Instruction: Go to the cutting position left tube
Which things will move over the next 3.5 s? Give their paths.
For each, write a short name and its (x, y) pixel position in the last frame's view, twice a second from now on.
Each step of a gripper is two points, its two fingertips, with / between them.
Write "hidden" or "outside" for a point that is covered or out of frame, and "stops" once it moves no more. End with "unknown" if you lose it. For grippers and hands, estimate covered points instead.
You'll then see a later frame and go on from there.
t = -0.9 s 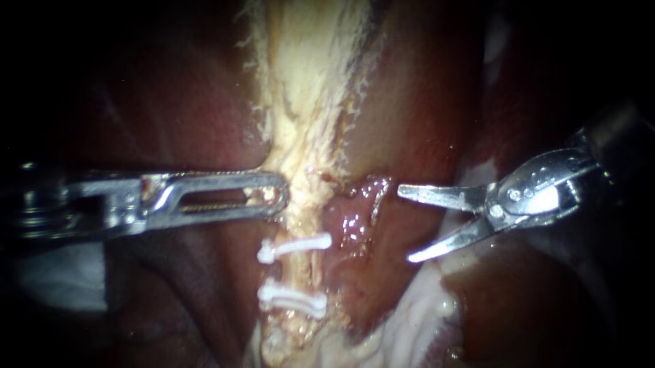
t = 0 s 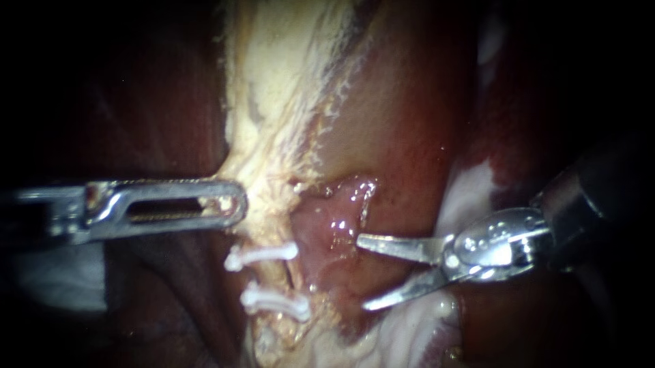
white surgical clip: (261, 256) (258, 258) (254, 260) (253, 262) stops
pair of white surgical clips: (275, 302) (272, 303) (269, 304) (268, 306) stops
right gripper: (357, 240)/(363, 307) (325, 249)/(326, 311) (293, 258)/(288, 315) (273, 266)/(268, 321) (245, 278)/(246, 332) (211, 277)/(218, 328) (204, 273)/(210, 324) (199, 270)/(203, 321)

